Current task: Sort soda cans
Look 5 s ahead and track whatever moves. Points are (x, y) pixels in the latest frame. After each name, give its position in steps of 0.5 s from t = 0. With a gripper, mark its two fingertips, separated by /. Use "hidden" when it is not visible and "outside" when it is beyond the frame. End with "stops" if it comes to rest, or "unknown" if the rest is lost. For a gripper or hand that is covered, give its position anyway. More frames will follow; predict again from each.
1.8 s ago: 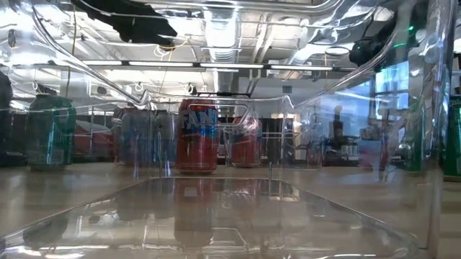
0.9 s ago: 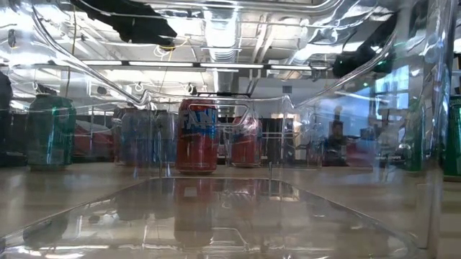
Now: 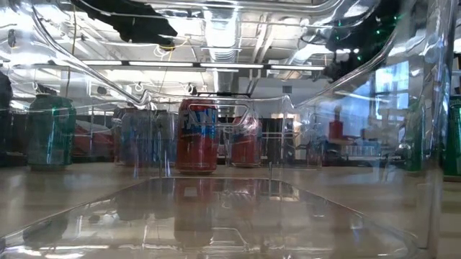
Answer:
red Fanta can: (324, 137) (311, 133) (298, 129) (282, 133) (272, 141) stops
robot's left gripper: (168, 41)/(174, 32) (168, 41)/(174, 32) (171, 42)/(177, 33) (170, 45)/(176, 37) (169, 45)/(176, 39) (169, 45)/(176, 39) (169, 45)/(176, 39) (169, 46)/(176, 40) (168, 46)/(175, 41) (162, 62)/(163, 55) (165, 85)/(158, 84)
robot's right gripper: (333, 116)/(351, 122) (320, 91)/(337, 98) (293, 103)/(310, 108) (271, 123)/(285, 125) (266, 139)/(280, 141) (262, 138)/(278, 140) (261, 137)/(279, 140) (262, 125)/(281, 125) (252, 88)/(270, 93) (221, 67)/(234, 81) (198, 86)/(212, 99)

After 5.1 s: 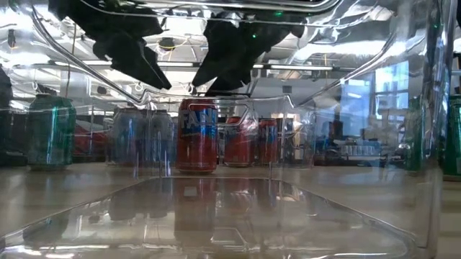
red Fanta can: (197, 136) (197, 136) (199, 135) (208, 128) (230, 89) (254, 63) (269, 51) (262, 72) (260, 102) (267, 123) (268, 129)
robot's left gripper: (167, 87)/(160, 86) (171, 83)/(167, 84) (171, 83)/(167, 84) (170, 82)/(167, 86) (170, 82)/(168, 86) (170, 82)/(167, 87) (172, 80)/(171, 83) (172, 79)/(171, 82) (170, 82)/(168, 86) (170, 82)/(168, 86) (172, 80)/(171, 83)
robot's right gripper: (198, 84)/(210, 98) (194, 104)/(208, 117) (193, 116)/(207, 126) (201, 103)/(211, 112) (221, 71)/(229, 82) (260, 25)/(267, 40) (265, 26)/(273, 39) (255, 44)/(264, 54) (253, 87)/(264, 91) (260, 110)/(272, 113) (258, 114)/(272, 118)

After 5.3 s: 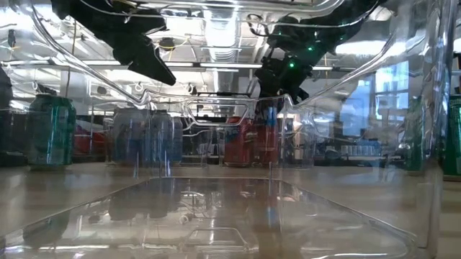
red Fanta can: (267, 129) (267, 141) stops
green soda can: (51, 132) (51, 132) (51, 132) (51, 132) (51, 132) (51, 132) (51, 132) (51, 132) (51, 132) (71, 130) (106, 91)
robot's left gripper: (172, 80)/(171, 83) (172, 80)/(171, 83) (172, 79)/(172, 82) (172, 80)/(171, 82) (174, 71)/(174, 73) (135, 66)/(132, 60) (73, 67)/(85, 65) (48, 89)/(63, 92) (45, 110)/(56, 114) (68, 112)/(80, 112) (102, 74)/(113, 64)
robot's right gripper: (257, 114)/(272, 118) (261, 124)/(277, 129) (261, 128)/(277, 132) (257, 114)/(276, 121) (284, 71)/(299, 85) (293, 35)/(304, 50) (291, 41)/(304, 52) (294, 50)/(307, 58) stops

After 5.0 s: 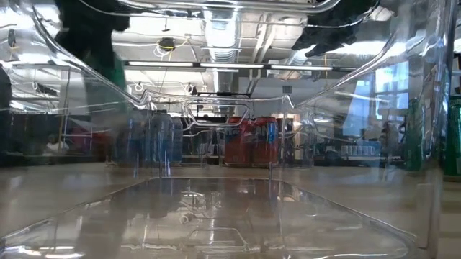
green soda can: (106, 91) (145, 62) (184, 34) (191, 61) (192, 101) (193, 113) (194, 117) (194, 122) stops
robot's left gripper: (102, 74)/(113, 64) (149, 36)/(155, 18) (186, 16)/outside (188, 47)/(185, 28) (188, 85)/(183, 79) (190, 99)/(186, 95) (185, 89)/(177, 83) (172, 12)/outside outside outside outside
robot's right gripper: (293, 48)/(306, 58) (294, 50)/(307, 59) (299, 55)/(311, 62) (300, 58)/(313, 66) (301, 59)/(314, 66) (302, 60)/(315, 67) (309, 66)/(322, 72) (306, 62)/(320, 69) (302, 50)/(315, 61) (294, 35)/(307, 51) (293, 38)/(307, 53)

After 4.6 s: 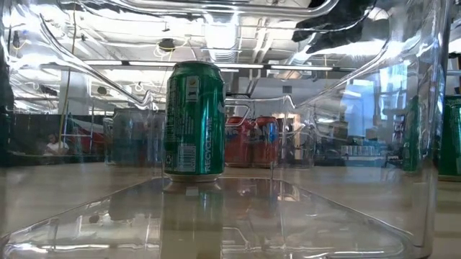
robot's right gripper: (294, 34)/(307, 51) (293, 38)/(307, 53) (292, 38)/(306, 53) (289, 39)/(304, 53) (289, 39)/(304, 52) (289, 39)/(303, 52) (292, 36)/(305, 51) (294, 35)/(307, 51) (294, 34)/(307, 51) (292, 40)/(306, 55) (282, 51)/(299, 63)

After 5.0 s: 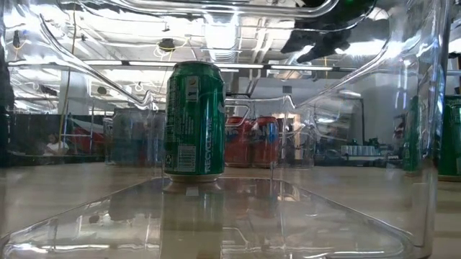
robot's left gripper: outside outside outside (27, 57)/outside outside outside outside outside outside outside outside
robot's right gripper: (282, 51)/(299, 63) (277, 34)/(291, 51) (277, 35)/(292, 52) (278, 33)/(293, 51) (280, 39)/(295, 56) stops

